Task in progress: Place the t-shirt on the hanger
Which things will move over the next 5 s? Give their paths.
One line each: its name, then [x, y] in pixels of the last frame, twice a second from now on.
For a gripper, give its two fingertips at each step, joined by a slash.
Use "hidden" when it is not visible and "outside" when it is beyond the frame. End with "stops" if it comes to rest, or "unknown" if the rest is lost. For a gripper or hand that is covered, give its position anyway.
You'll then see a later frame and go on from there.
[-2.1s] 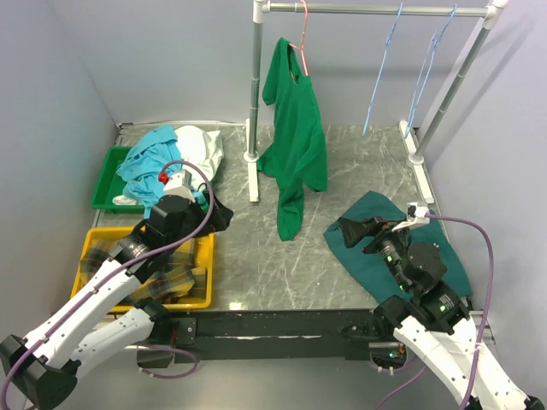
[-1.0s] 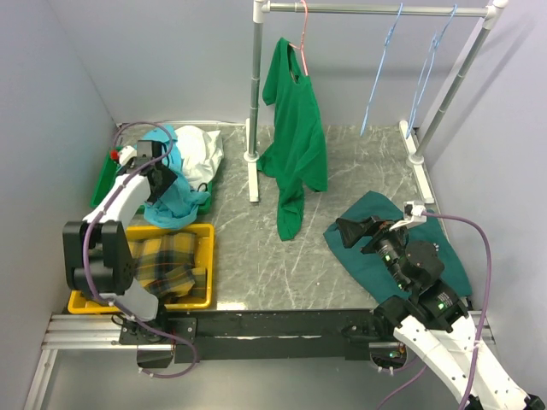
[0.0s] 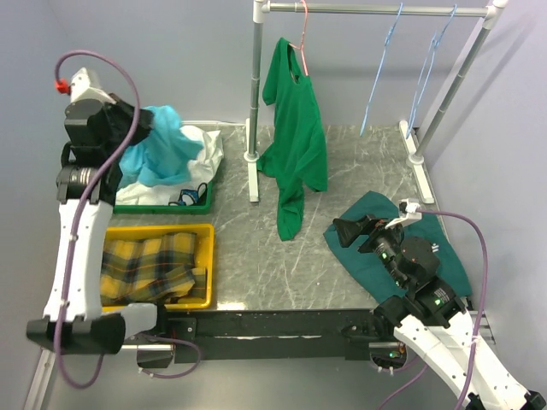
turquoise t-shirt: [159, 149] [244, 197] [263, 255] [267, 264] [269, 265] [276, 264] [284, 262] [292, 257] [296, 259] [305, 257] [306, 256]
robot's left gripper: [151, 112]/[151, 111] [224, 172]/[225, 172] [238, 263]/[253, 262] [242, 262]/[255, 263] [290, 243]/[295, 243] [263, 241]/[282, 242] [221, 261]/[240, 256] [213, 245]/[232, 237] [222, 244]/[240, 239] [247, 254]/[261, 256] [258, 260]/[273, 265]
robot's right gripper: [334, 218]/[358, 219] [332, 219]/[356, 219] [318, 230]/[339, 232] [296, 253]/[315, 253] [307, 246]/[325, 250] [310, 251]/[328, 254] [259, 282]/[282, 273] [239, 293]/[259, 283] [292, 260]/[292, 260] [343, 231]/[343, 231] [344, 232]/[344, 232]

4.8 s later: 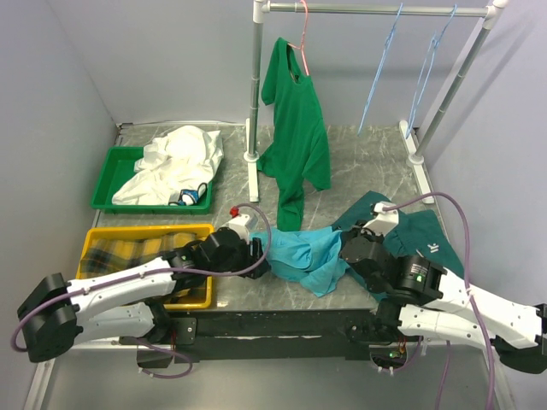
turquoise t-shirt: [306, 257] [306, 255] [303, 244] [291, 185] [298, 173] [292, 230] [292, 260] [287, 259] stops
robot's left gripper: [257, 262]/[270, 266] [265, 253]/[274, 255] [264, 216]/[264, 216] [215, 115]/[215, 115] [216, 101]/[216, 101] [245, 216]/[245, 216] [245, 233]/[267, 235] [237, 214]/[262, 216] [228, 209]/[253, 212] stops
robot's right gripper: [343, 232]/[343, 232] [345, 231]/[345, 231] [351, 216]/[351, 216] [376, 147]/[376, 147] [402, 106]/[402, 106] [337, 213]/[337, 213] [318, 212]/[342, 218] [354, 93]/[382, 108] [348, 81]/[374, 93] [362, 76]/[387, 88] [366, 81]/[377, 85]

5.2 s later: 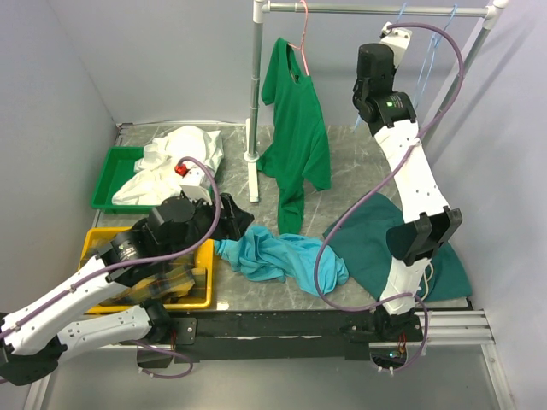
light blue wire hanger: [378, 69] [381, 67] [379, 91] [368, 172] [353, 247] [333, 265] [319, 267] [313, 263] [303, 271] stops
robot's left gripper: [228, 211]/[252, 214] [227, 214]/[251, 218] [226, 215]/[251, 219] [240, 234]/[256, 235] [243, 238]/[258, 238] [246, 234]/[246, 234] [243, 230]/[243, 230] [245, 230]/[245, 230] [244, 223]/[244, 223] [232, 238]/[239, 238] [229, 246]/[242, 246]
robot's right gripper: [374, 79]/[374, 79] [381, 62]/[381, 62] [376, 94]/[376, 94] [372, 196]/[372, 196] [359, 257]/[359, 257] [336, 279]/[336, 279] [331, 269]/[331, 269] [326, 266]/[326, 266] [313, 281]/[313, 281] [316, 271]/[316, 271] [315, 271]/[315, 271]

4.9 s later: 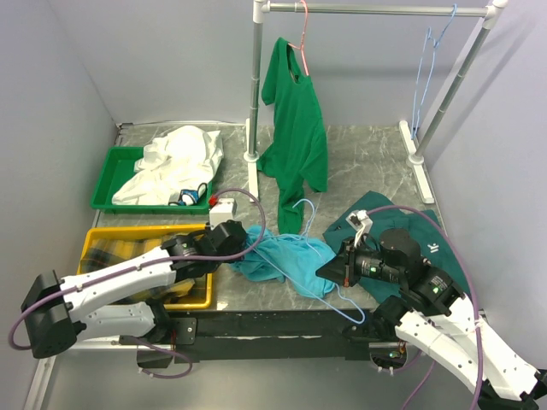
light blue wire hanger: [304, 266] [302, 269] [297, 240] [280, 245] [269, 251] [261, 255] [259, 255] [260, 252] [259, 244] [259, 239] [259, 238]
robot's left gripper: [229, 246]/[242, 245] [234, 235]/[234, 235] [248, 210]/[248, 210] [249, 219]/[249, 219] [250, 232]/[253, 233] [241, 221]/[256, 226] [259, 222]/[268, 226] [262, 221]/[262, 221] [254, 205]/[254, 205] stops
robot's right gripper: [315, 271]/[315, 271] [310, 274]/[310, 274] [312, 249]/[312, 249] [289, 264]/[289, 264] [275, 260]/[275, 260] [267, 265]/[267, 265] [266, 266]/[266, 266] [271, 260]/[282, 251] [292, 261]/[303, 255] [246, 291]/[265, 286] [241, 281]/[263, 280]

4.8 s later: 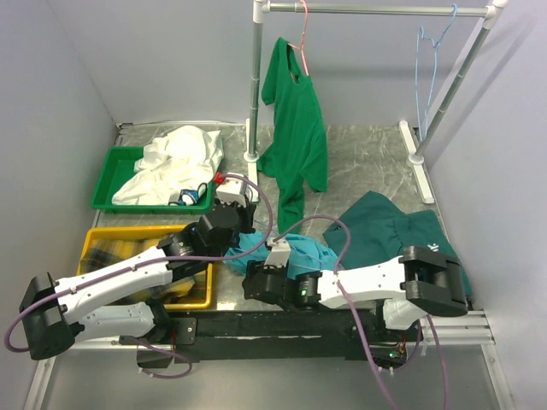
turquoise t-shirt: [276, 257] [276, 257] [276, 257] [272, 256] [269, 257] [273, 258] [276, 257] [279, 254] [275, 243] [282, 216] [272, 251]
light blue wire hanger: [259, 238] [259, 238] [259, 238] [257, 233] [254, 229] [253, 228] [253, 228] [255, 228] [249, 214] [254, 172] [253, 217]
robot's left gripper: [254, 203]/[254, 203] [255, 204]/[255, 204] [255, 204]/[255, 204] [251, 197]/[251, 197] [245, 194]/[245, 194] [238, 194]/[238, 194] [235, 195]/[235, 195] [237, 193]/[237, 193] [243, 182]/[244, 182] [247, 129]/[248, 129] [255, 184]/[255, 184]
robot's right gripper: [243, 282]/[265, 280] [245, 279]/[264, 279] [264, 276]/[264, 276] [284, 273]/[284, 273] [301, 267]/[301, 267] [315, 257]/[315, 257] [322, 249]/[322, 249] [328, 239]/[328, 239] [306, 215]/[306, 215] [295, 161]/[295, 161] [288, 219]/[307, 211]

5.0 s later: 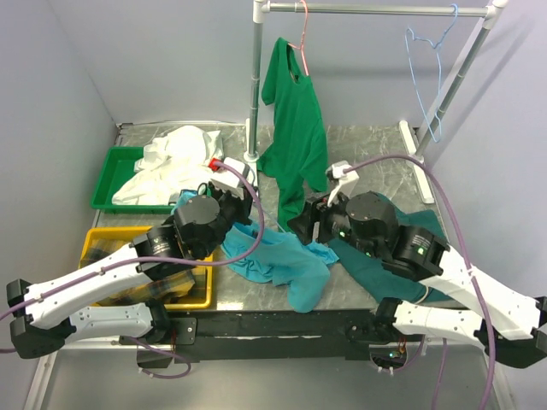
turquoise t-shirt: [271, 254] [276, 254] [280, 254] [283, 253] [288, 251] [298, 253] [309, 254] [319, 257] [328, 252] [341, 226] [354, 196]
light blue wire hanger: [253, 220] [257, 214] [261, 209] [278, 209] [296, 209] [316, 215] [336, 221] [357, 225] [376, 220] [395, 179] [412, 128]
green t-shirt: [295, 138] [295, 138] [295, 138] [295, 138] [295, 138] [295, 138] [295, 138] [292, 134] [287, 128] [290, 125] [296, 122]
robot's left gripper: [255, 186]/[256, 186] [259, 177]/[259, 177] [268, 174]/[268, 174] [274, 171]/[279, 174] [261, 163]/[287, 175] [255, 167]/[286, 181] [281, 149]/[307, 160] [332, 148]/[357, 162] [347, 145]/[375, 153] [307, 137]/[337, 138] [295, 128]/[326, 127]
robot's right gripper: [288, 220]/[309, 211] [295, 232]/[316, 216] [300, 237]/[303, 234] [305, 238]/[306, 238] [317, 239]/[317, 239] [323, 244]/[323, 243] [352, 258]/[352, 258] [367, 271]/[367, 271] [376, 263]/[376, 263] [385, 211]/[385, 211] [399, 151]/[400, 151]

